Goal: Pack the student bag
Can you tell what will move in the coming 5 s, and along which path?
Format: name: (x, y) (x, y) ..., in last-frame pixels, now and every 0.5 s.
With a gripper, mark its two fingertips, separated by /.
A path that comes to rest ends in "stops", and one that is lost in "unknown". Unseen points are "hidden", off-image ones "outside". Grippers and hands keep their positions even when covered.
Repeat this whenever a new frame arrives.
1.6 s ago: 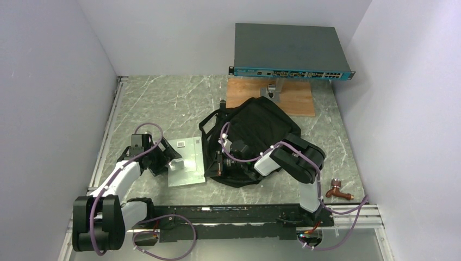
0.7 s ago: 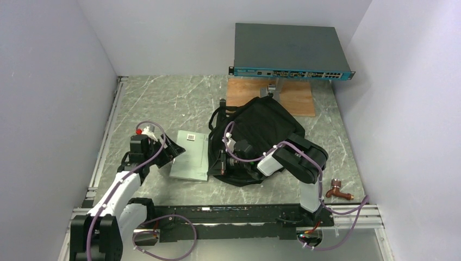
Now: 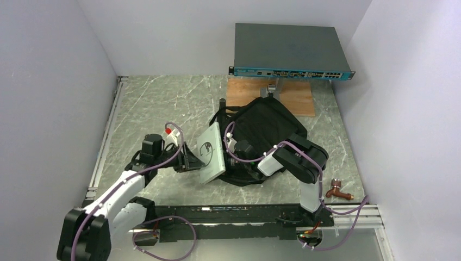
pale green book: (211, 153) (195, 158) (179, 163) (182, 162) (184, 160) (185, 160) (187, 159) (188, 161) (192, 159) hidden hidden
robot's left gripper: (199, 167)/(205, 164) (195, 163)/(207, 162) (161, 157)/(179, 149) (162, 163)/(177, 154) (168, 160)/(178, 153) (172, 166)/(180, 159) (179, 170)/(185, 163) (178, 176)/(187, 166) (176, 158)/(184, 141) (184, 161)/(194, 146) (187, 165)/(194, 157)
robot's right gripper: (209, 173)/(209, 173) (209, 173)/(209, 173) (204, 176)/(209, 175) (191, 172)/(201, 173) (191, 171)/(200, 173) (197, 163)/(205, 166) (196, 158)/(200, 159) (200, 159)/(201, 158) (197, 156)/(199, 154) (196, 163)/(197, 161) (195, 164)/(196, 161)

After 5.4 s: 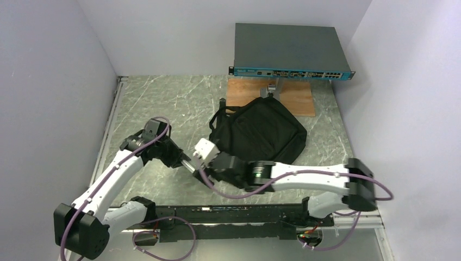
pale green book: (193, 169) (160, 157) (146, 150) (154, 154) (169, 154) (206, 157) (222, 154) hidden hidden (247, 145) (246, 146)
robot's left gripper: (186, 162)/(189, 159) (157, 160)/(160, 158) (145, 157)/(149, 156) (152, 159)/(156, 158) (166, 158)/(169, 157) (200, 159)/(201, 158) (216, 156)/(217, 153) (244, 151)/(246, 148) (259, 140)/(261, 137) (247, 147)/(256, 138) (239, 149)/(247, 144)
robot's right gripper: (200, 172)/(214, 153) (221, 164)/(235, 152) (222, 170)/(231, 160) (223, 174)/(232, 163) (233, 155)/(233, 155) (236, 139)/(236, 139) (238, 136)/(238, 136) (239, 135)/(239, 135) (244, 136)/(244, 136) (248, 140)/(248, 140) (248, 143)/(248, 143)

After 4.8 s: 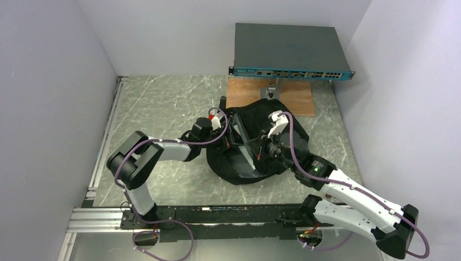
robot's left gripper: (239, 151)/(248, 143) (238, 153)/(244, 150) (257, 146)/(257, 146) (244, 156)/(247, 154) (216, 153)/(225, 154) (217, 152)/(229, 156) (268, 165)/(273, 169) (267, 171)/(270, 173) (263, 167)/(269, 171) (266, 170)/(268, 171) (263, 169)/(263, 169)
robot's right gripper: (248, 142)/(248, 142) (248, 143)/(248, 143) (247, 142)/(247, 142) (245, 145)/(245, 145) (231, 157)/(234, 156) (255, 153)/(270, 155) (280, 161)/(290, 167) (282, 164)/(290, 169) (282, 164)/(290, 169) (280, 164)/(289, 169) (270, 165)/(279, 171)

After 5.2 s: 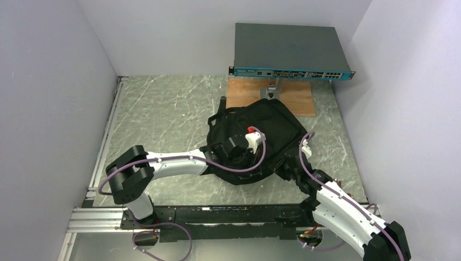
robot's left gripper: (261, 171)/(261, 171) (214, 154)/(214, 154) (219, 155)/(219, 155) (222, 162)/(222, 162) (216, 163)/(221, 166) (219, 164)/(227, 173) (220, 162)/(228, 180) (223, 167)/(226, 176) (226, 171)/(226, 171) (222, 167)/(222, 167) (195, 129)/(195, 129)
robot's right gripper: (272, 166)/(273, 167) (277, 163)/(277, 163) (247, 158)/(259, 154) (232, 176)/(239, 169) (234, 174)/(234, 174) (234, 176)/(234, 176) (234, 176)/(234, 176) (234, 176)/(234, 176) (229, 181)/(235, 173) (230, 171)/(230, 171) (243, 176)/(243, 176)

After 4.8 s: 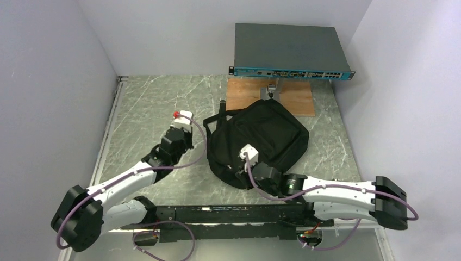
robot's left gripper: (191, 131)/(191, 131) (207, 143)/(217, 149) (215, 157)/(221, 157) (231, 145)/(235, 147) (219, 147)/(227, 148) (210, 158)/(225, 153) (210, 158)/(224, 154) (210, 161)/(213, 160) (218, 162)/(218, 162) (216, 163)/(220, 164) (223, 162)/(232, 170)
robot's right gripper: (237, 173)/(237, 173) (242, 178)/(244, 177) (233, 181)/(244, 172) (231, 170)/(246, 161) (234, 158)/(234, 158) (233, 157)/(233, 157) (235, 157)/(235, 157) (234, 158)/(234, 158) (223, 163)/(223, 163) (221, 157)/(227, 155) (236, 169)/(243, 165)

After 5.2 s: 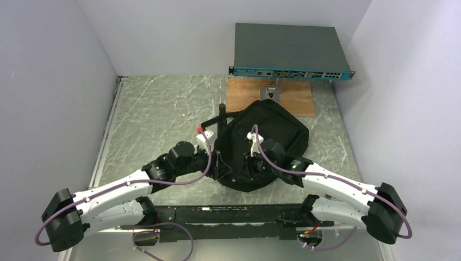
robot's left gripper: (222, 162)/(232, 169) (215, 169)/(224, 171) (207, 169)/(221, 170) (211, 179)/(224, 174) (219, 175)/(221, 175) (221, 175)/(221, 175) (223, 173)/(223, 173) (224, 172)/(224, 172) (223, 171)/(223, 171) (218, 169)/(221, 170) (211, 170)/(218, 172)
robot's right gripper: (239, 175)/(241, 174) (230, 181)/(233, 178) (226, 184)/(228, 182) (222, 191)/(226, 186) (221, 190)/(222, 188) (228, 171)/(229, 169) (222, 185)/(226, 180) (226, 182)/(227, 181) (226, 180)/(226, 180) (226, 166)/(226, 166) (223, 167)/(223, 167)

